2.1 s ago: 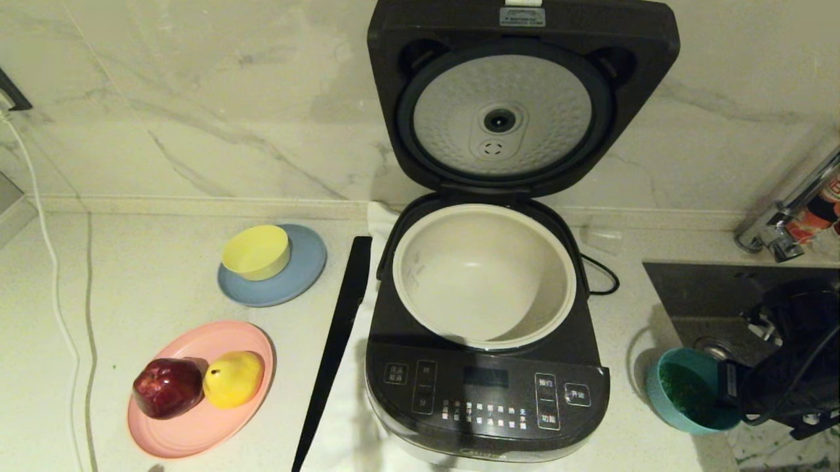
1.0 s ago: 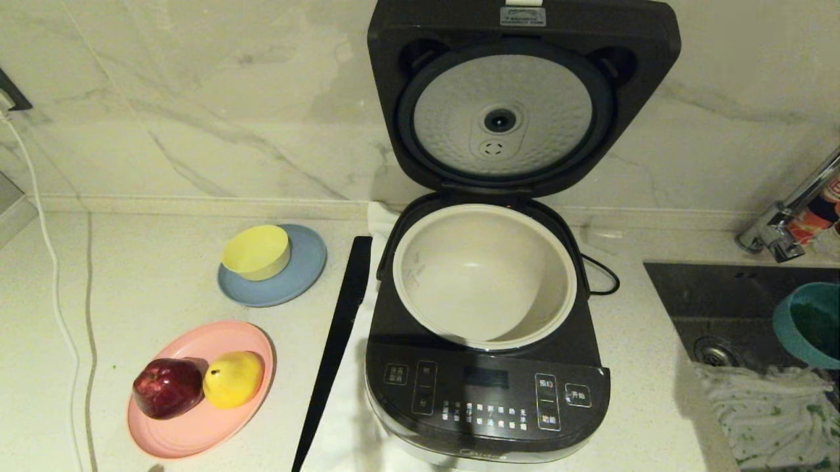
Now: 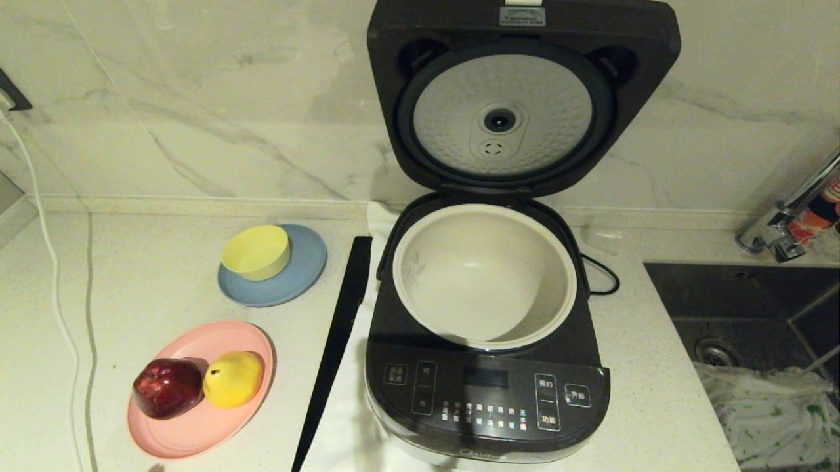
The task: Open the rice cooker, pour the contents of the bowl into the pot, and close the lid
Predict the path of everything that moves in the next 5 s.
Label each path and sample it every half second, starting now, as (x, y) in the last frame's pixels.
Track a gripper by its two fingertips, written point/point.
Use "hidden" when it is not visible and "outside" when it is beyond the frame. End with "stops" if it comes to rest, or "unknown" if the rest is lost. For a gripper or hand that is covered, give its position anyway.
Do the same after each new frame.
teal bowl: hidden hidden hidden hidden hidden hidden hidden (837, 336) (781, 309) (731, 276) (661, 248)
chopped green herbs in water: hidden hidden hidden hidden hidden hidden hidden hidden (770, 300) (735, 277) (663, 255)
robot's right gripper: outside outside outside outside outside outside outside outside (803, 330)/(805, 331) (747, 292)/(749, 293) (678, 251)/(680, 251)

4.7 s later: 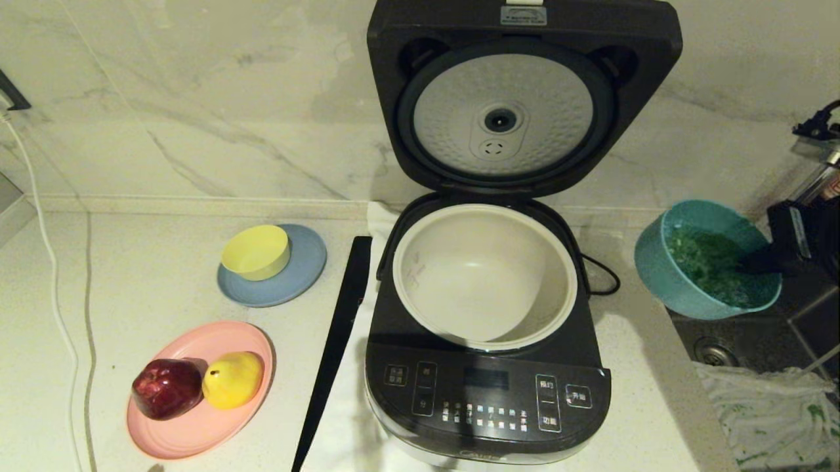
teal bowl: (709, 260) (619, 237) (558, 229) (510, 220) (499, 226) (501, 227) (499, 212) (497, 211) (494, 214) (489, 224) (493, 214)
chopped green herbs in water: (715, 265) (618, 246) (555, 238) (505, 229) (496, 240) (494, 244) (487, 252) (478, 280) (475, 294) stops
robot's right gripper: (719, 270)/(722, 270) (635, 245)/(638, 245) (571, 240)/(573, 240) (533, 227)/(536, 228) (526, 231)/(529, 231) (526, 226)/(529, 226) (530, 195)/(532, 195) (525, 196)/(528, 196) (525, 201)/(527, 201) (522, 211)/(524, 211) (514, 222)/(517, 221)

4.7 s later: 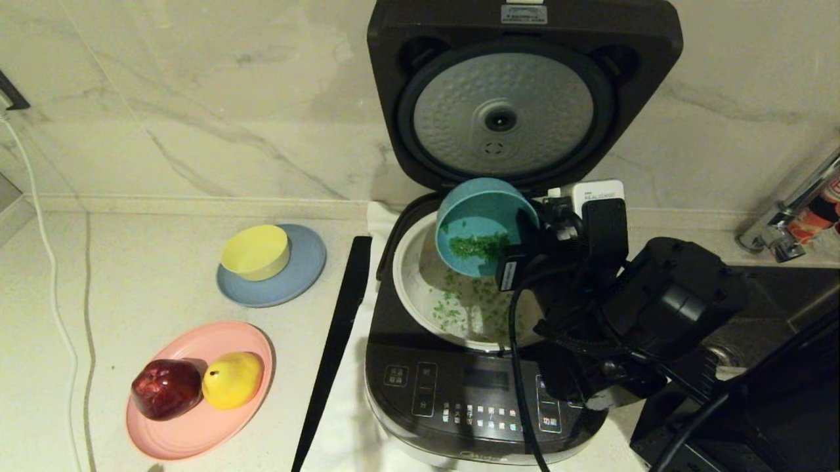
teal bowl: (487, 228) (495, 207) (504, 187) (543, 193) (642, 254) (735, 293) (800, 303) (828, 315) hidden hidden hidden
robot's right gripper: (517, 215)/(520, 215) (517, 219)/(519, 219) (527, 189)/(530, 189) (552, 209)/(554, 209) (641, 281)/(644, 281) (750, 307)/(752, 307) (827, 325)/(830, 327) outside outside outside outside

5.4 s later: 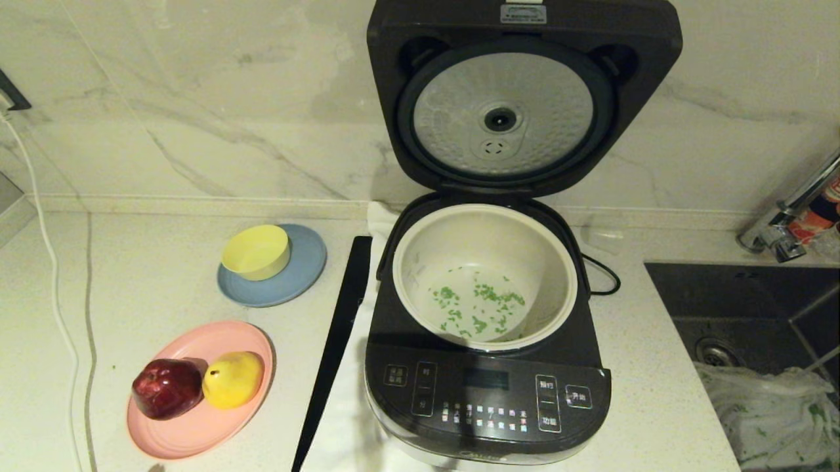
teal bowl: hidden hidden hidden hidden hidden (820, 317) (770, 292) (705, 273) (629, 261) (553, 250) (509, 235)
robot's right gripper: outside outside outside outside outside outside (788, 316)/(791, 317) (730, 276)/(733, 277) (653, 257)/(655, 258) (573, 256)/(576, 257) (530, 240)/(532, 240)

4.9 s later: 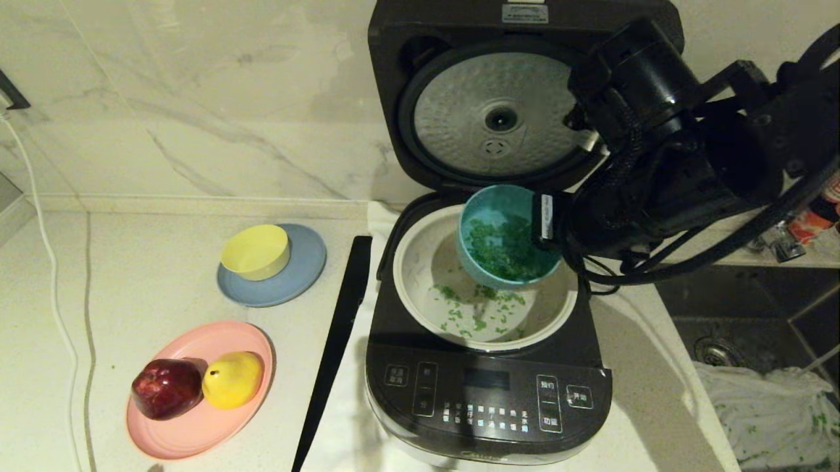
teal bowl: (511, 237) (503, 228) (496, 219) (494, 209) (490, 216) (490, 221) (490, 226) (485, 233) (482, 239) (490, 230) (497, 214)
robot's right gripper: (537, 247)/(539, 247) (527, 229)/(529, 229) (523, 223)/(525, 224) (525, 202)/(527, 202) (517, 210)/(519, 211) (521, 218)/(523, 218) (519, 218)/(521, 219) (517, 224)/(519, 224) (509, 233)/(512, 233) (523, 220)/(526, 220) (526, 207)/(529, 207)

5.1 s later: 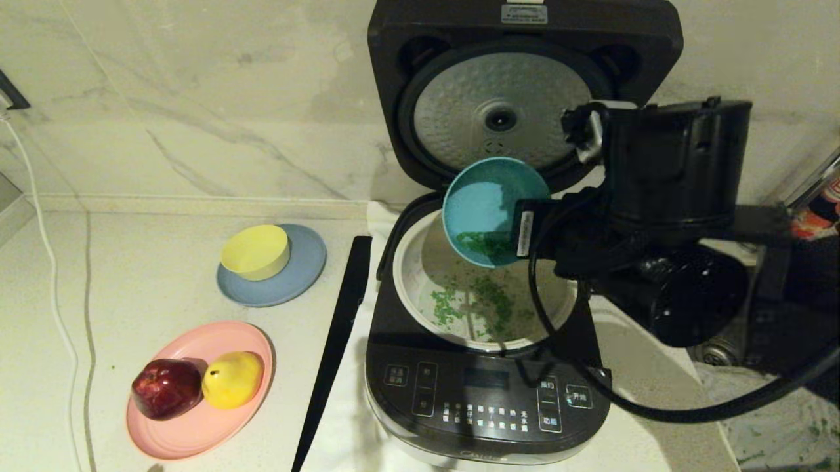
teal bowl: (497, 212) (599, 280) (733, 316) (815, 312) (839, 299) hidden hidden hidden hidden hidden hidden
robot's right gripper: (527, 206)/(530, 206) (602, 271)/(605, 271) (756, 327)/(759, 327) outside outside outside outside outside outside outside outside

